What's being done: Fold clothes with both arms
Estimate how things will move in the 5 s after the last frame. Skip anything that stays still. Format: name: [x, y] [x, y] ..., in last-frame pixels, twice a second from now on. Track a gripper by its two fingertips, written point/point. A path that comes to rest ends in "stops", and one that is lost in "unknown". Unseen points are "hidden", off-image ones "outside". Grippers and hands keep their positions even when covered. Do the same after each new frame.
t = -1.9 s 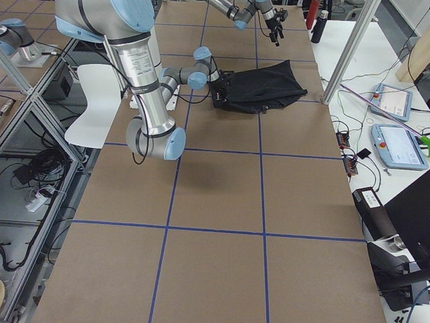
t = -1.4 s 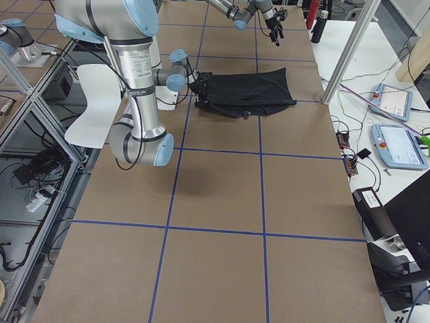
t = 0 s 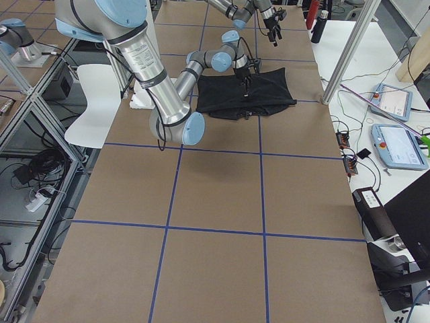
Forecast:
robot's right gripper: [254, 88]/[251, 98] [261, 89]/[259, 97] [252, 92]/[251, 97] [252, 95]/[252, 96] [255, 102]/[255, 102] [250, 117]/[250, 117] [250, 105]/[250, 112] [231, 99]/[228, 107] [217, 103]/[214, 110] [215, 107]/[212, 113] [214, 113]/[212, 119]

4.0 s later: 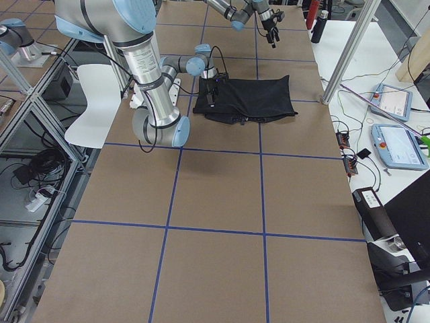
robot's left gripper: [277, 42]/[274, 48] [277, 42]/[273, 49] [277, 42]/[273, 49] [277, 42]/[273, 49] [272, 45]/[269, 50] [244, 50]/[241, 54] [215, 63]/[214, 67] [204, 70]/[204, 74] [200, 76]/[200, 79] stops
robot's right gripper: [217, 103]/[214, 110] [215, 107]/[212, 113] [214, 113]/[212, 119] [213, 119]/[212, 125] [219, 102]/[217, 111] [221, 102]/[220, 113] [223, 103]/[221, 116] stops

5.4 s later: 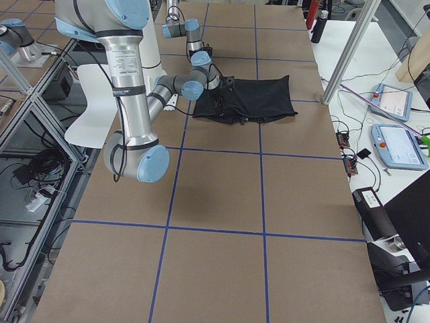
black T-shirt: [245, 100] [245, 100] [244, 100] [244, 99] [243, 99] [243, 99] [243, 99] [241, 98] [236, 94] stops
robot's left gripper: [200, 80]/[200, 82] [200, 78]/[200, 78] [200, 75]/[200, 76] [200, 75]/[200, 76] [199, 76]/[199, 76] [199, 76]/[199, 76] [199, 76]/[199, 76] [199, 76]/[199, 76] [197, 68]/[197, 68] [189, 49]/[189, 49] [199, 54]/[199, 54]
robot's right gripper: [225, 104]/[224, 117] [225, 105]/[224, 118] [220, 105]/[216, 117] [218, 103]/[213, 113] [217, 110]/[213, 118] [216, 112]/[212, 120] [215, 114]/[213, 118] [213, 114]/[213, 115] [212, 108]/[212, 109] [201, 95]/[200, 96] [213, 93]/[213, 93]

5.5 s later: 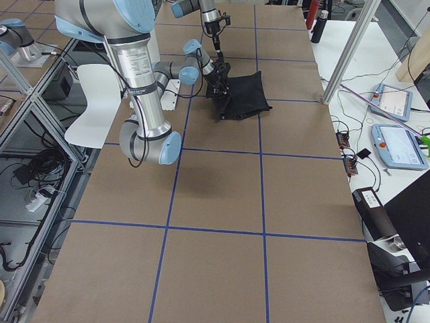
black T-shirt: [238, 95] [242, 95] [246, 95] [248, 95] stops
robot's left gripper: [223, 57]/[223, 57] [240, 56]/[240, 56] [253, 62]/[253, 62] [258, 68]/[258, 68] [261, 61]/[261, 65] [265, 46]/[262, 54] [265, 45]/[262, 53] [265, 45]/[261, 52] [264, 43]/[260, 50] [262, 41]/[258, 48] [261, 40]/[257, 47]
robot's right gripper: [231, 95]/[231, 95] [244, 96]/[244, 96] [256, 97]/[256, 98] [264, 104]/[263, 105] [273, 95]/[269, 103] [262, 77]/[257, 88] [244, 77]/[239, 87] [246, 85]/[243, 91] [266, 92]/[265, 94] [282, 89]/[282, 89] [283, 86]/[281, 91]

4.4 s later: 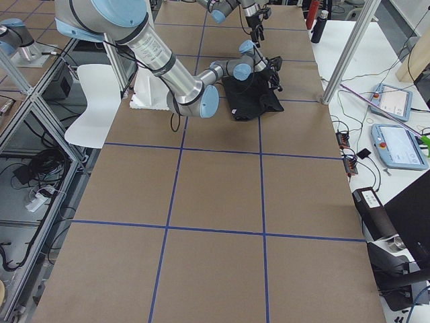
robot's left gripper: [262, 41]/[258, 48] [262, 41]/[258, 48] [258, 31]/[253, 39] [259, 8]/[253, 16] outside outside outside outside stops
robot's right gripper: [281, 91]/[281, 91] [284, 87]/[283, 89] [273, 89]/[271, 99] [258, 106]/[258, 118] [246, 147]/[250, 163] [216, 195]/[216, 218] [205, 210]/[202, 233] [210, 213]/[208, 237] [212, 207]/[212, 230] [210, 199]/[209, 221] [207, 199]/[206, 222]

